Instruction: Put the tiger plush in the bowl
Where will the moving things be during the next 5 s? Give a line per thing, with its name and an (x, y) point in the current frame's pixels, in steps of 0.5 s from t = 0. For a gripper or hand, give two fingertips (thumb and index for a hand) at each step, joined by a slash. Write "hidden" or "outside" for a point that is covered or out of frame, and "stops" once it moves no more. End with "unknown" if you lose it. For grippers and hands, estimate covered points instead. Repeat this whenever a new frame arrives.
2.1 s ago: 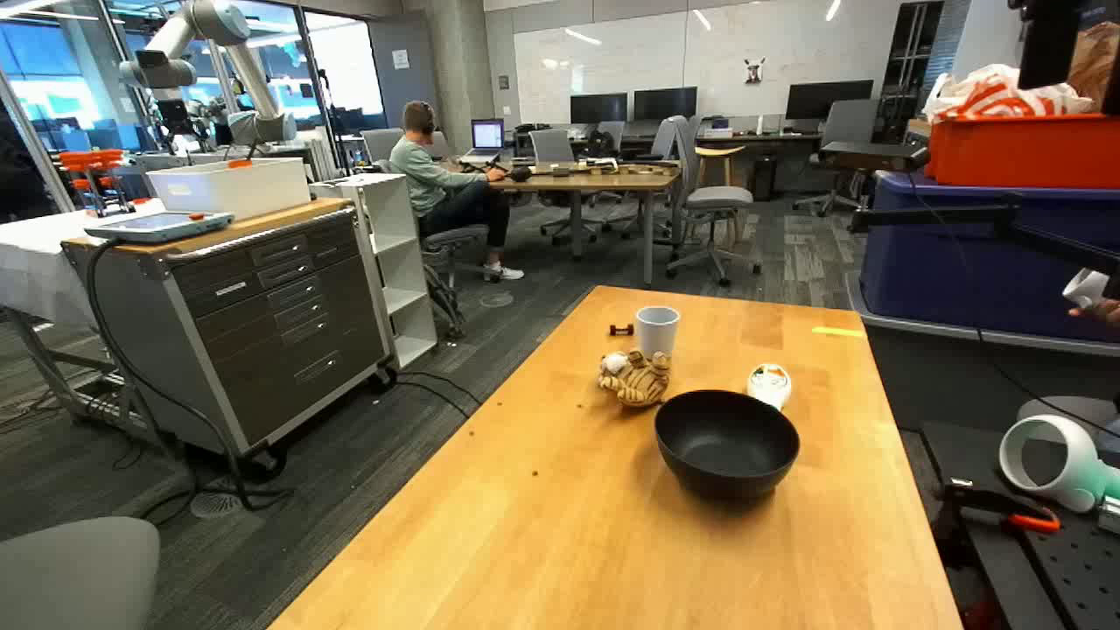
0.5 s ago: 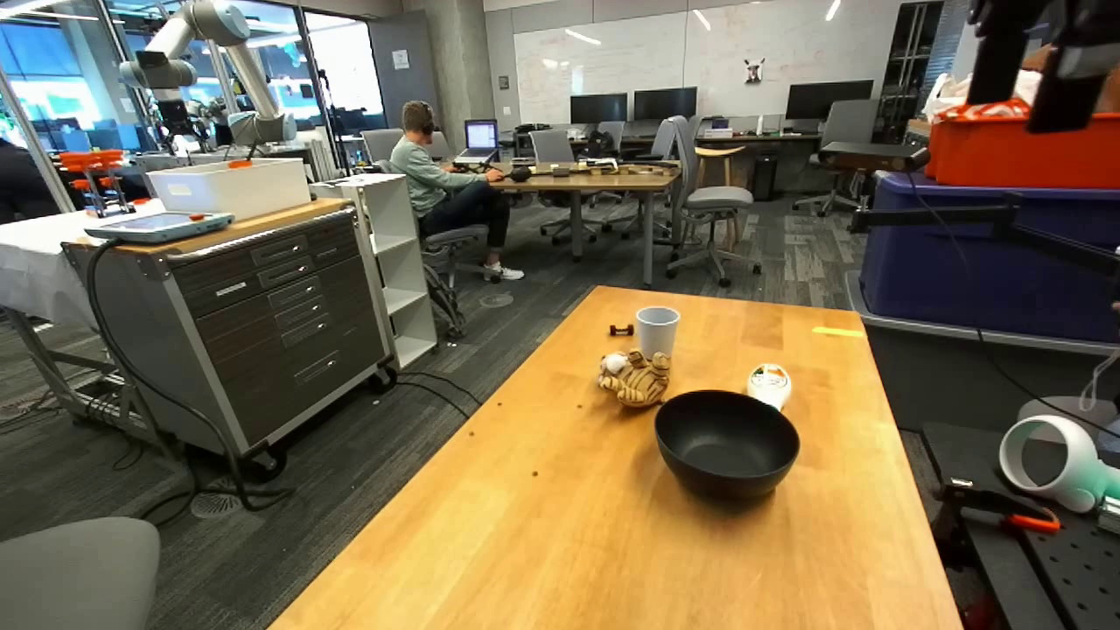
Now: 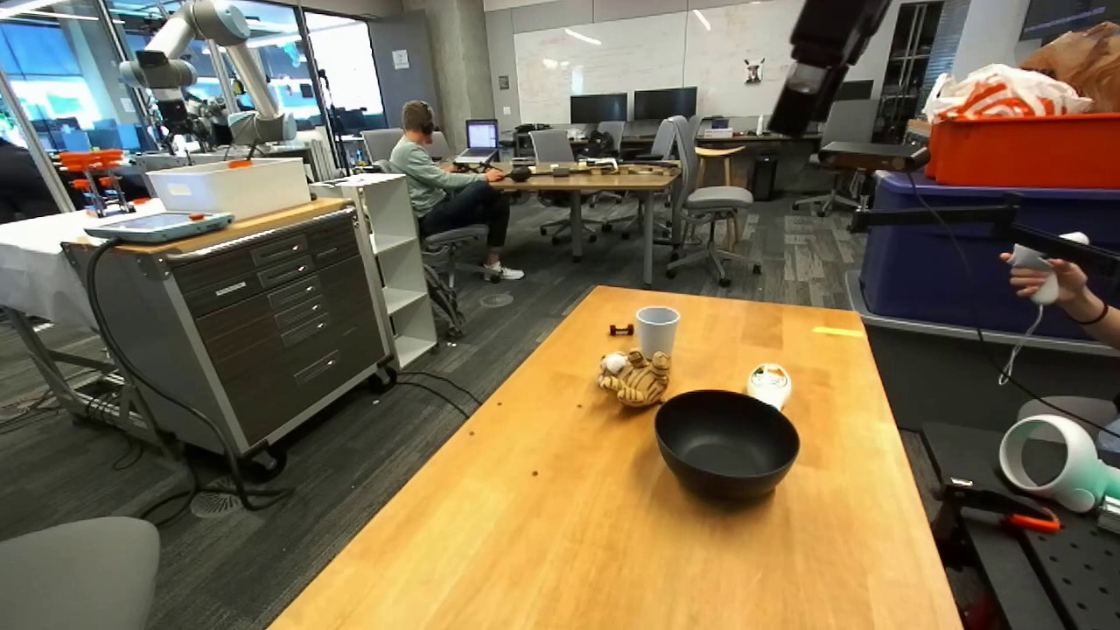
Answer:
human hand: (1027, 261)/(1001, 257) (970, 279)/(945, 280) (954, 310)/(930, 311) (946, 343)/(923, 343) (938, 366)/(913, 369) (936, 391)/(913, 395) (932, 403)/(907, 410) (927, 415)/(901, 423) stops
gripper: (803, 115)/(779, 131) (734, 130)/(682, 148) (695, 169)/(636, 184) (682, 206)/(625, 222) (687, 246)/(634, 265) (701, 276)/(652, 299) (708, 298)/(665, 326) (697, 326)/(657, 357) (699, 330)/(660, 361) (698, 334)/(659, 364) (689, 355)/(667, 373)

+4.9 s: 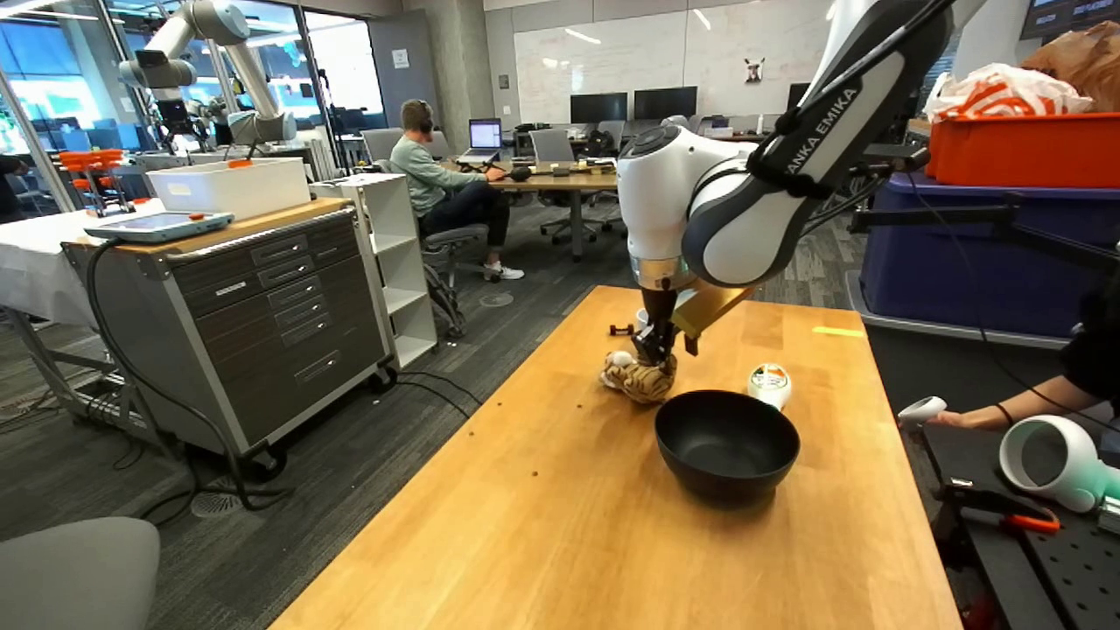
tiger plush: (639, 376) (637, 375) (631, 365) (606, 324) (599, 283) (654, 283) (711, 314) (757, 351) (756, 383) (743, 400) (737, 427)
human hand: (922, 416)/(898, 423) (922, 411)/(898, 417) (933, 375)/(908, 380) (979, 329)/(953, 333) (1043, 311)/(1015, 315) (1075, 332)/(1047, 338) (1061, 359)/(1032, 366) (1033, 382)/(1003, 389) (1023, 393)/(994, 401) (1006, 395)/(978, 403) (1004, 381)/(973, 386)
gripper: (691, 353)/(667, 373) (674, 364)/(672, 366) (665, 357)/(663, 358) (631, 304)/(630, 304) (627, 253)/(625, 253) (694, 243)/(693, 245) (779, 275)/(779, 276) (805, 308)/(805, 310) (792, 340)/(792, 342) (780, 361)/(779, 363) (761, 358)/(754, 371)

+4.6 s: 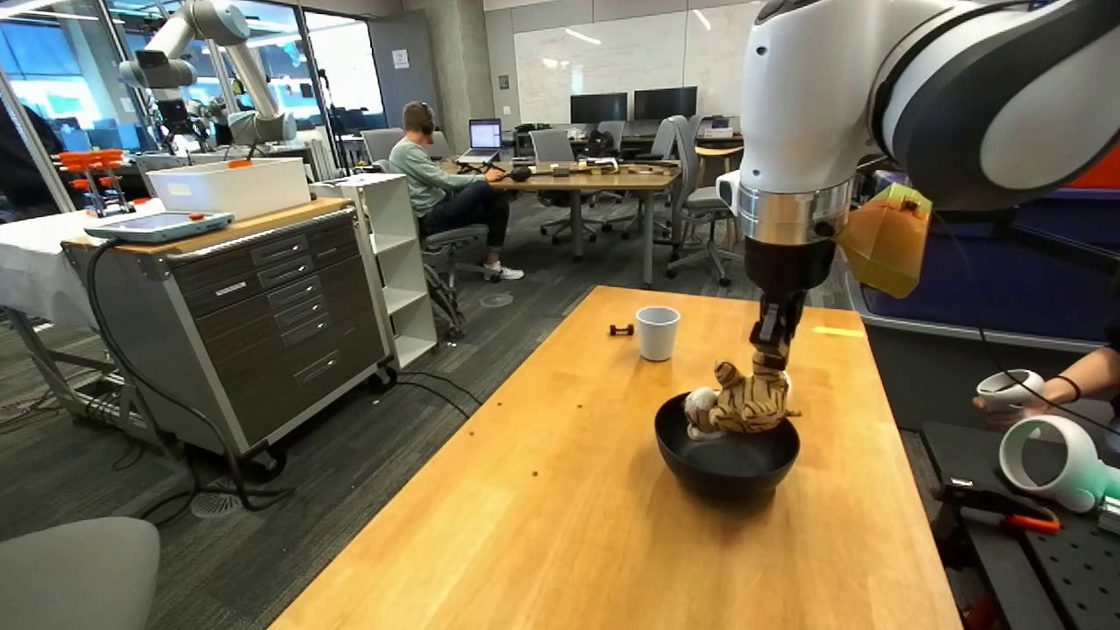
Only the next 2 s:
tiger plush: (740, 403) (736, 433) (735, 443) stops
human hand: (1003, 396)/(975, 403) (1004, 377)/(972, 381) (1037, 329)/(1004, 332) (1083, 278)/(1057, 278) (1117, 250)/(1099, 248)
gripper: (776, 363)/(775, 365) (758, 353)/(748, 372) (746, 315)/(717, 357) (748, 249)/(706, 285) (810, 173)/(766, 198)

